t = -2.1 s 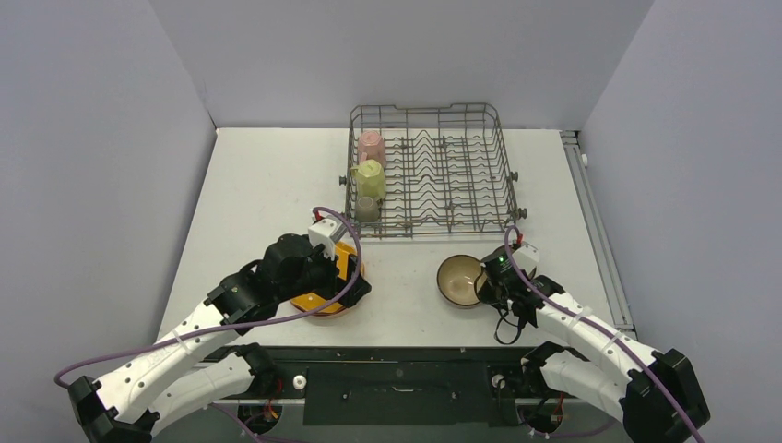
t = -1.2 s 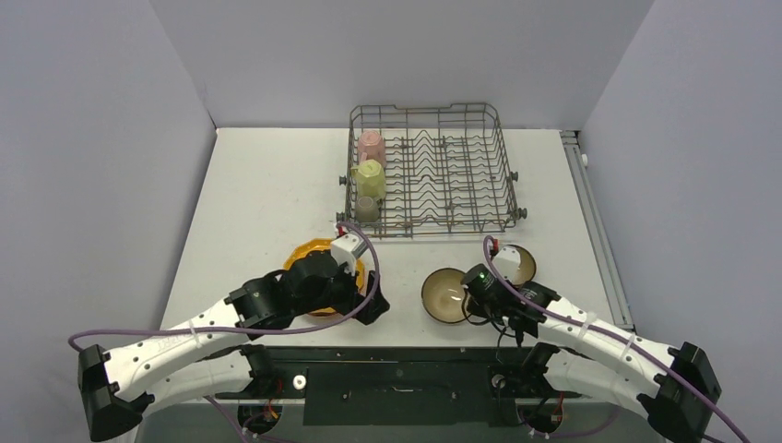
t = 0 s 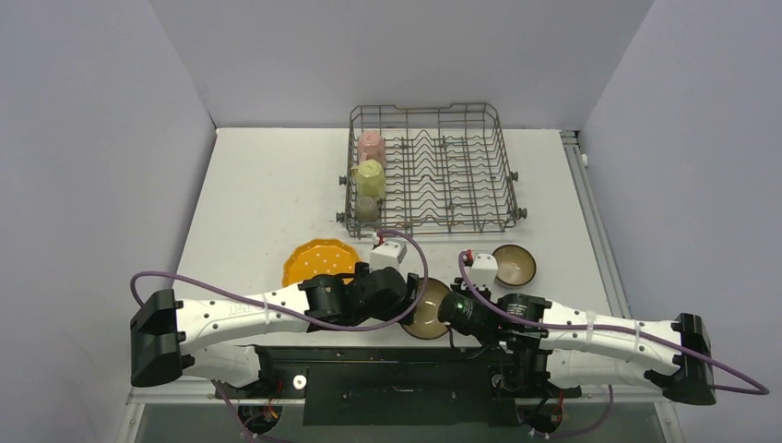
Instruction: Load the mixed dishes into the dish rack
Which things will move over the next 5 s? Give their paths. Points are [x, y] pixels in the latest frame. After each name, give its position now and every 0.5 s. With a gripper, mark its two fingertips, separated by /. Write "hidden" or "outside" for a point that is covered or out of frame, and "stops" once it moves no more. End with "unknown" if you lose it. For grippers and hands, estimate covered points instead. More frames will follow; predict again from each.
large brown bowl: [425, 307] [423, 308] [422, 308] [411, 308] [401, 308] stops
robot's left gripper: [383, 299]/[414, 306] [392, 303]/[407, 306] [401, 303]/[402, 304] [391, 311]/[393, 312] [383, 304]/[385, 305] [387, 306]/[388, 306] [389, 305]/[390, 305] [391, 306]/[392, 306] [395, 307]/[396, 307] stops
robot's right gripper: [449, 307]/[450, 307] [447, 307]/[448, 307] [446, 307]/[447, 307] [433, 301]/[447, 302] [434, 294]/[459, 297] [431, 297]/[456, 298] [418, 308]/[443, 308] [407, 313]/[427, 318] [401, 314]/[417, 321] stops

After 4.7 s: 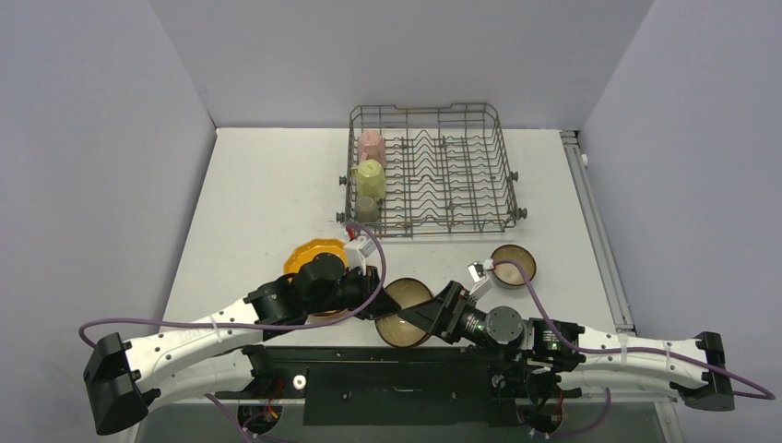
large brown bowl: [404, 312] [405, 313] [406, 313] [409, 312] [411, 311] [412, 312] [416, 312] [424, 308] [435, 295] [448, 263] [462, 221]
robot's left gripper: [399, 306]/[400, 306] [400, 307]/[401, 308] [401, 308]/[402, 308] [405, 306]/[406, 306] [405, 305]/[407, 306] [405, 306]/[407, 307] [405, 304]/[412, 306] [403, 302]/[413, 306] [387, 283]/[402, 289] [365, 275]/[382, 283] [348, 279]/[364, 287]
robot's right gripper: [400, 313]/[412, 320] [402, 315]/[412, 321] [402, 315]/[413, 321] [407, 313]/[418, 320] [408, 313]/[418, 320] [409, 314]/[419, 320] [412, 314]/[422, 320] [417, 315]/[429, 320] [430, 301]/[445, 304] [446, 259]/[467, 263] [457, 218]/[480, 223]

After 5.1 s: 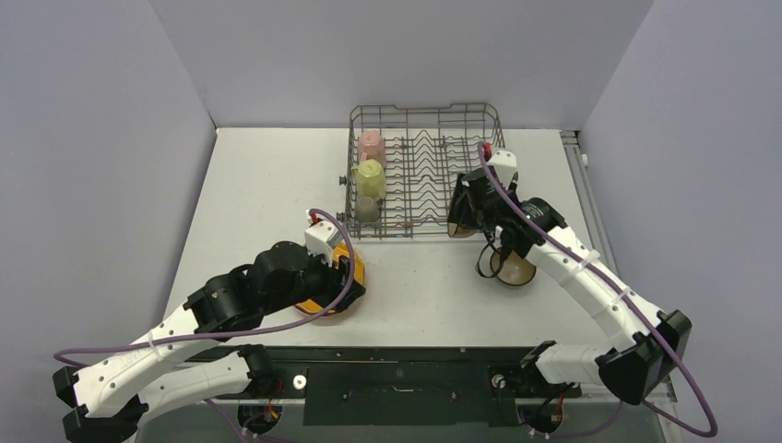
large brown bowl: [464, 212] [462, 181] [461, 163] [463, 164] [466, 168] [469, 170] [473, 171] stops
robot's left gripper: [348, 279]/[363, 287] [349, 284]/[366, 296] [338, 281]/[360, 295] [331, 275]/[354, 287] [329, 273]/[353, 284] stops
robot's right gripper: [457, 209]/[481, 214] [457, 173]/[480, 175] [463, 155]/[483, 152] [479, 143]/[479, 143] [481, 136]/[481, 136] [475, 141]/[475, 141] [464, 140]/[478, 140] [450, 162]/[465, 162] [450, 174]/[460, 173] [455, 177]/[455, 177] [448, 183]/[448, 183]

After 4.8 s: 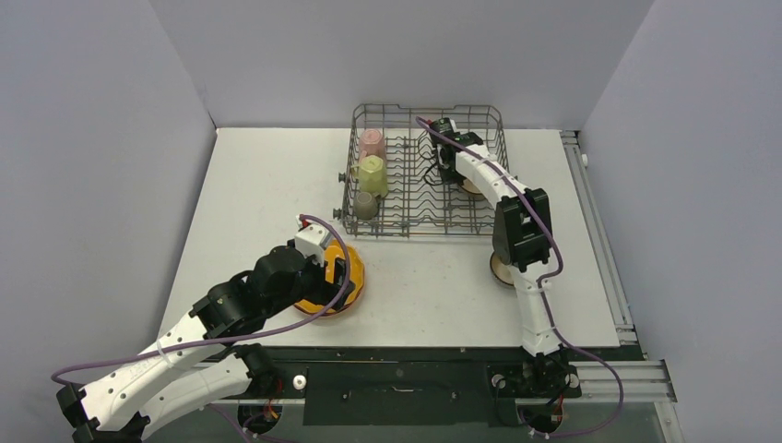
large brown bowl: [475, 176] [464, 179] [458, 199] [446, 240] [433, 278] [413, 294] [400, 306] [399, 309] [400, 311] [387, 302] [371, 292]
robot's left gripper: [326, 272]/[352, 283] [320, 268]/[347, 279] [313, 266]/[342, 275] [310, 266]/[341, 274] [325, 264]/[353, 275] [337, 270]/[364, 284] [354, 286]/[380, 305] [362, 291]/[379, 304] [382, 299]/[383, 300] [366, 297]/[367, 298] [353, 286]/[355, 286]
robot's right gripper: [454, 180]/[455, 180] [442, 182]/[443, 182] [433, 220]/[433, 220] [426, 279]/[427, 279] [433, 314]/[433, 313] [413, 334]/[413, 334] [408, 338]/[408, 337] [407, 342]/[407, 341] [410, 342]/[409, 340] [420, 318]/[423, 295] [425, 276]/[449, 253]

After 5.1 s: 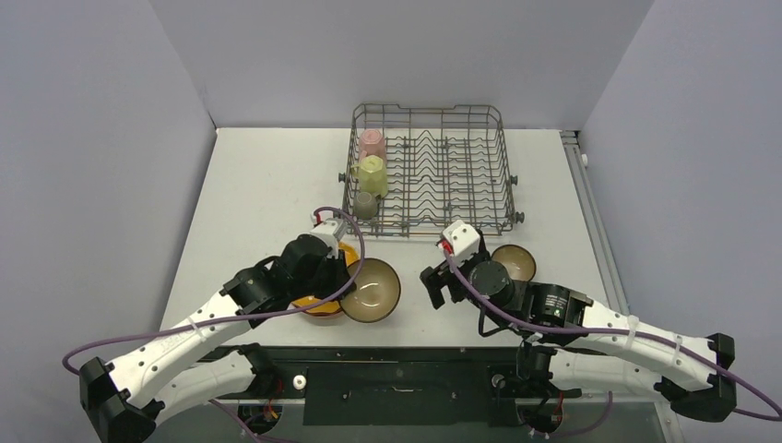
large brown bowl: [369, 290] [372, 286] [375, 282] [377, 283] [380, 284] [381, 284] [382, 285] [390, 284] [399, 283] [418, 261] [437, 223]
robot's left gripper: [353, 285]/[354, 285] [356, 282]/[358, 282] [361, 280]/[363, 280] [367, 280]/[368, 280] [370, 282]/[371, 282] [373, 282]/[374, 282] [373, 283]/[375, 283] [375, 277]/[383, 276] [371, 271]/[385, 271] [351, 257]/[371, 259] [343, 262]/[364, 267]
robot's right gripper: [422, 274]/[450, 254] [409, 270]/[434, 263] [399, 279]/[418, 278] [390, 284]/[406, 286] [384, 282]/[396, 287] [380, 285]/[390, 289] [381, 286]/[391, 290] [387, 286]/[398, 290] [396, 284]/[408, 288] [413, 264]/[428, 269] [434, 224]/[448, 234]

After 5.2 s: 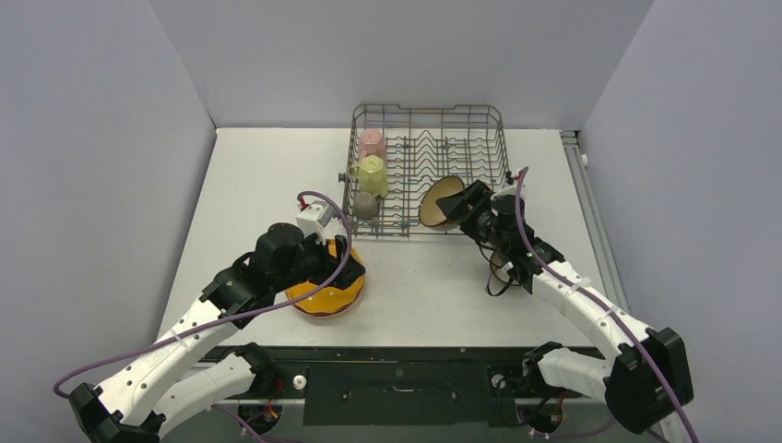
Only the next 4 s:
large brown bowl: [444, 203] [453, 169] [465, 151] [477, 154] [473, 169] [469, 173] [471, 173] stops
robot's right gripper: [440, 201]/[453, 213] [448, 160]/[461, 174] [459, 142]/[478, 152] [470, 148]/[491, 150] [480, 142]/[480, 142] [475, 142]/[475, 142] [456, 146]/[471, 144] [446, 158]/[461, 157] [453, 175]/[454, 175]

